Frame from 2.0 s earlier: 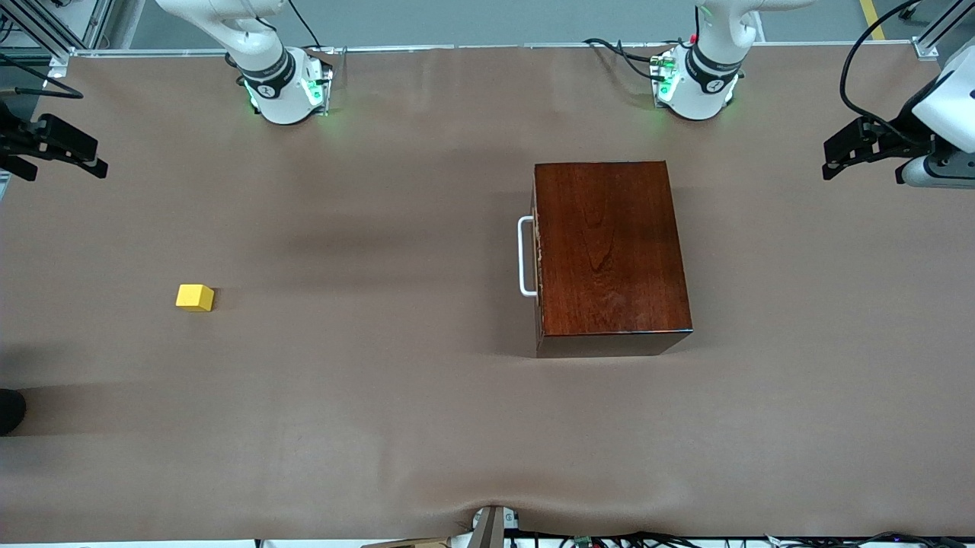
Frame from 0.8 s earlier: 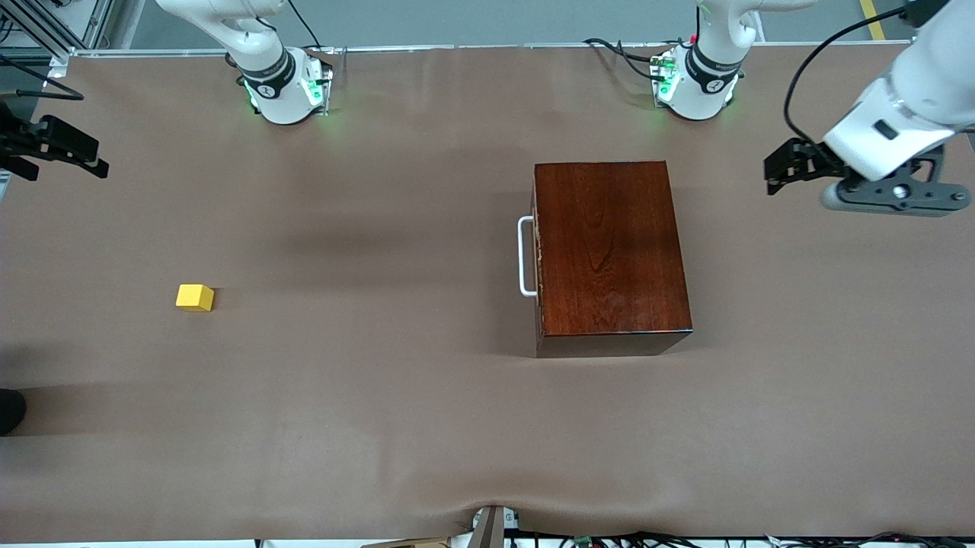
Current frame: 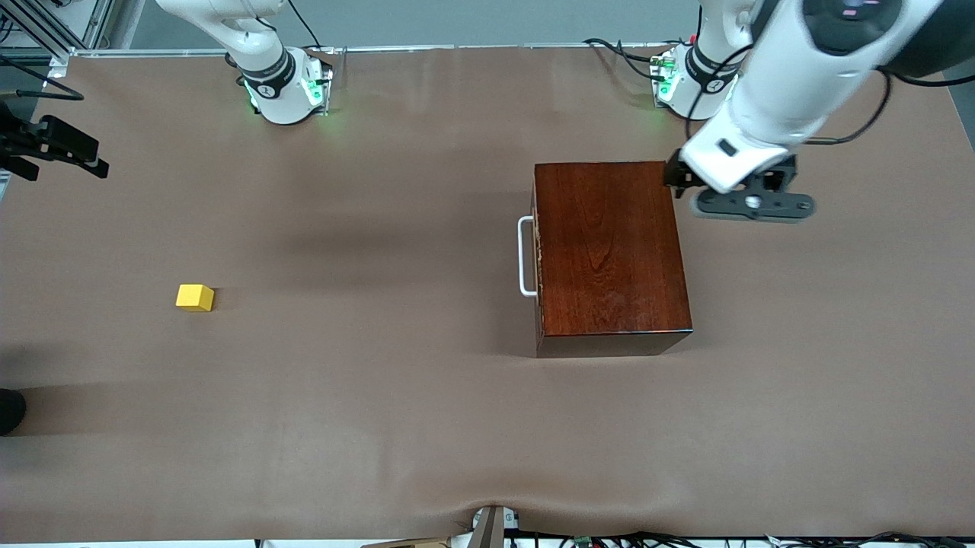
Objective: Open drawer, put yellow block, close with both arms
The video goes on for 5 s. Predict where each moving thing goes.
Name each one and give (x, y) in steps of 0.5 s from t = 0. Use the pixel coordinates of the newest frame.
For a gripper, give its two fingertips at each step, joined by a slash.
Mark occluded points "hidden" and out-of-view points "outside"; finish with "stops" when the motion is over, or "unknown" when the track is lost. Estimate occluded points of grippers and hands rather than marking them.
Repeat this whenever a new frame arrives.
wooden drawer with white handle: (588, 256) (588, 256) (588, 256) (588, 256) (588, 256) (588, 256) (588, 256) (588, 256) (587, 256) (578, 257) (565, 257)
robot's left gripper: (680, 193)/(743, 197) (630, 215)/(690, 215) (582, 231)/(638, 229) (519, 245)/(569, 239) (479, 251)/(525, 244) (478, 261)/(522, 256) (481, 263)/(523, 258) (484, 263)/(525, 258) (480, 265)/(521, 260) (469, 270)/(511, 262) (453, 271)/(495, 263)

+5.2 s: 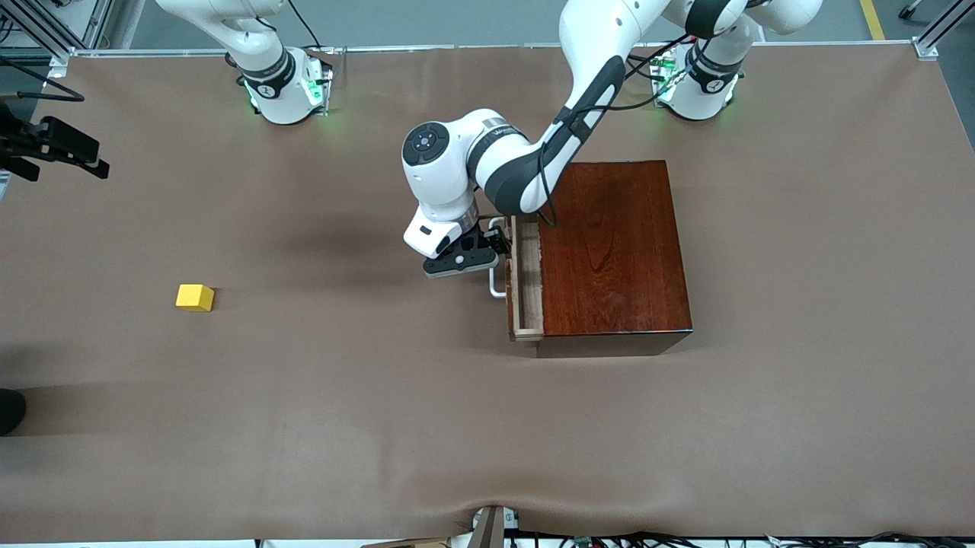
wooden drawer with white handle: (559, 257) (545, 257) (540, 258) stops
robot's left gripper: (450, 270)/(492, 262) (436, 270)/(478, 261) (416, 272)/(459, 263) (408, 277)/(453, 268) (481, 301)/(533, 282) (654, 314)/(713, 296) (776, 281)/(840, 272) (787, 254)/(852, 250) (813, 223)/(878, 222) (794, 180)/(857, 180) (801, 165)/(866, 166)
robot's right gripper: (40, 175)/(106, 172) (40, 175)/(106, 172) (41, 175)/(106, 172) (40, 175)/(105, 173) (29, 202)/(94, 201) (46, 243)/(106, 243) (79, 273)/(132, 275) (99, 289)/(147, 292) (134, 296)/(177, 299) (150, 293)/(189, 298) (156, 295)/(195, 298)

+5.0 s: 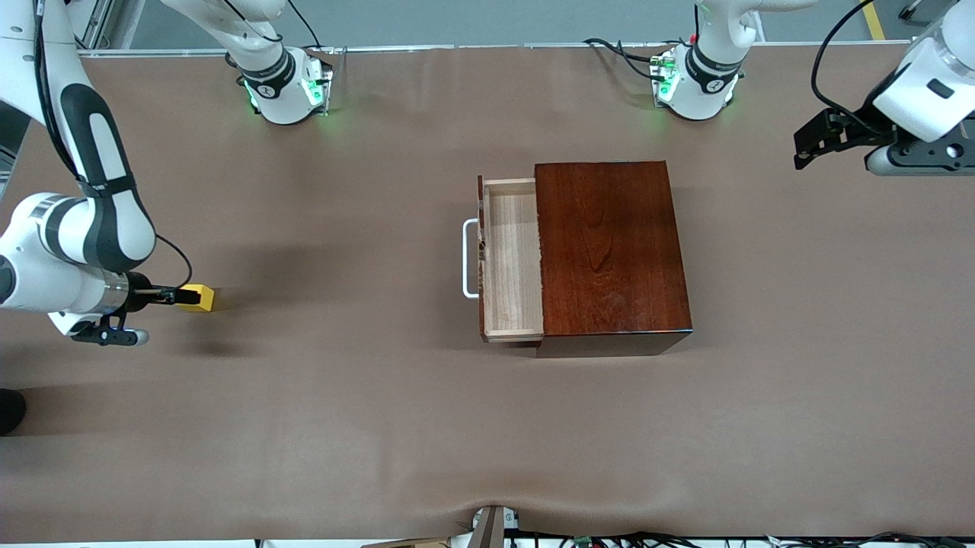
yellow block: (195, 297) (195, 297) (195, 297) (194, 296) (194, 295) (200, 283) (200, 268) (213, 234) (272, 229) (331, 224) (397, 227)
robot's left gripper: (799, 165)/(865, 165) (817, 166)/(885, 166) (819, 161)/(886, 160) (830, 157)/(898, 155) (826, 154)/(894, 151) (832, 156)/(900, 152) stops
robot's right gripper: (155, 295)/(194, 298) (162, 295)/(200, 295) (161, 295)/(198, 295) (180, 293)/(202, 293) (181, 290)/(202, 290) (189, 276)/(209, 278) (189, 259)/(209, 268) (202, 221)/(222, 238) (265, 206)/(284, 227) (327, 210)/(341, 235) (396, 215)/(407, 241)

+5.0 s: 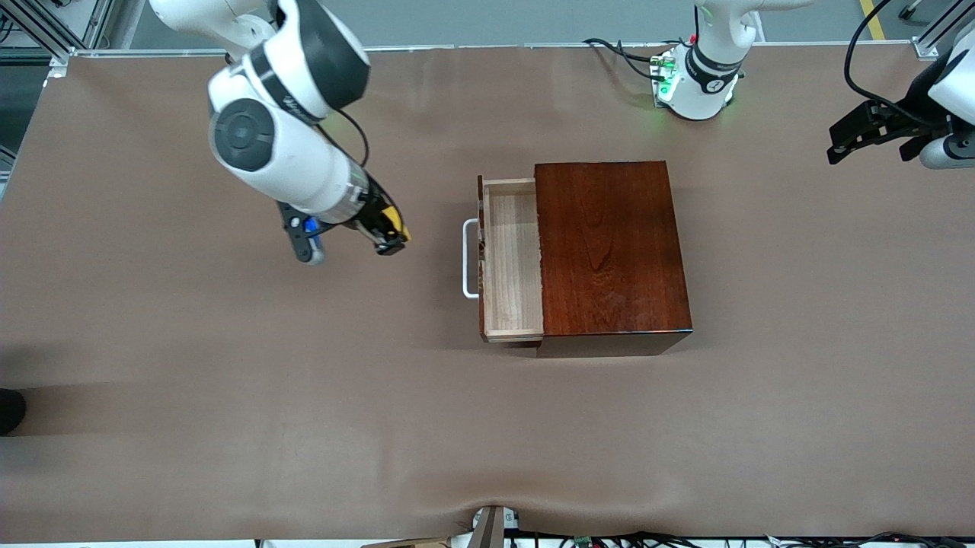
yellow block: (393, 227) (452, 232) (483, 233) (503, 234) (506, 239) stops
robot's right gripper: (392, 215)/(404, 240) (452, 226)/(460, 251) (484, 228)/(490, 253) (505, 227)/(509, 252) (510, 231)/(515, 255) (511, 232)/(516, 256) (510, 230)/(516, 259) (504, 225)/(513, 266) (486, 230)/(494, 276) (438, 236)/(449, 285) (379, 231)/(400, 279)

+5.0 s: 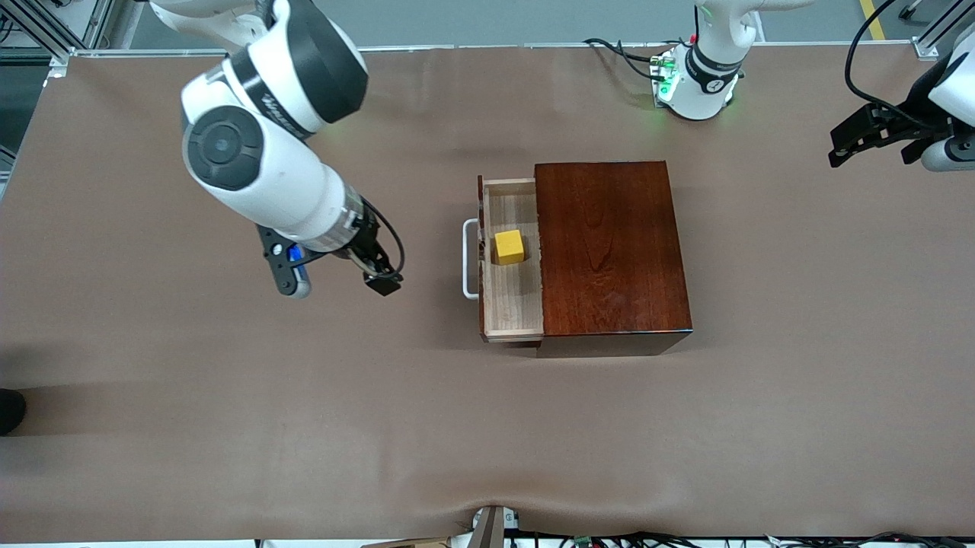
yellow block: (509, 247) (509, 247) (509, 247) (509, 247) (509, 247) (509, 247) (509, 247) (509, 247) (509, 247) (518, 247) (537, 247)
wooden drawer with white handle: (533, 259) (533, 259) (533, 259) (533, 259) (533, 259) (533, 259) (533, 259) (533, 259) (533, 259) (544, 258) (563, 257)
robot's left gripper: (834, 162)/(902, 158) (836, 162)/(905, 158) (818, 177)/(883, 174) (721, 213)/(782, 210) (585, 245)/(636, 226) (470, 263)/(508, 233) (419, 272)/(447, 240) (417, 282)/(438, 250) (433, 284)/(453, 251) (448, 286)/(466, 251) (468, 286)/(486, 249)
robot's right gripper: (376, 230)/(397, 279) (326, 218)/(356, 264) (265, 203)/(301, 246) (202, 196)/(244, 233) (120, 198)/(176, 221) (72, 200)/(136, 209) (43, 197)/(107, 200) (60, 164)/(122, 167) (26, 156)/(94, 159) (20, 154)/(90, 156) (32, 160)/(101, 161)

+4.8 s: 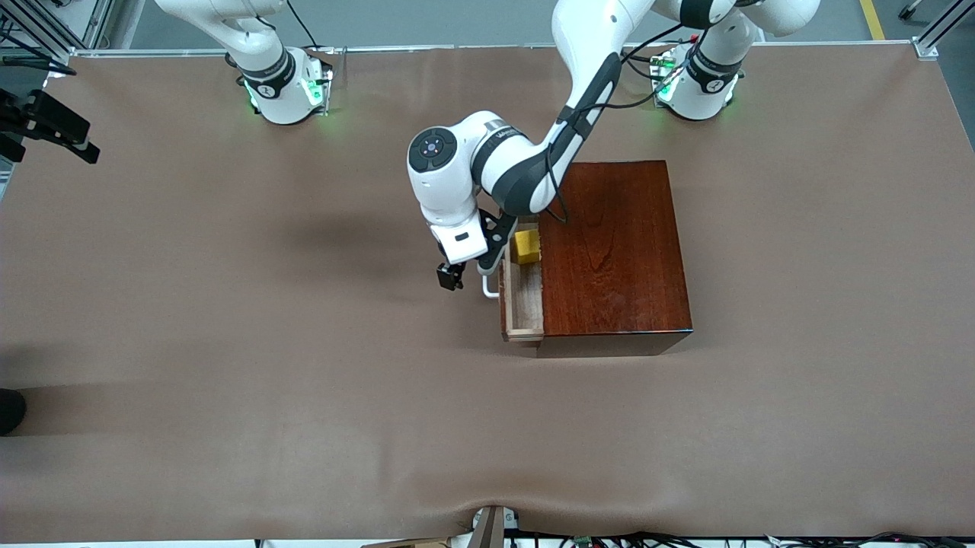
yellow block: (527, 247) (547, 247) hidden hidden hidden hidden hidden hidden hidden hidden hidden
wooden drawer with white handle: (553, 257) (573, 257) (581, 256) stops
robot's left gripper: (458, 286)/(476, 250) (480, 285)/(498, 248) (492, 285)/(509, 248) (497, 286)/(513, 248) (500, 286)/(516, 248) (492, 281)/(510, 244) (519, 269)/(549, 229) (596, 271)/(634, 232) (668, 260)/(711, 225) (739, 236)/(790, 212) (780, 205)/(840, 194)
robot's right gripper: (25, 156)/(95, 158) (42, 175)/(108, 177) (49, 188)/(111, 191) (57, 190)/(117, 194) (36, 172)/(102, 175) (24, 179)/(90, 183) stops

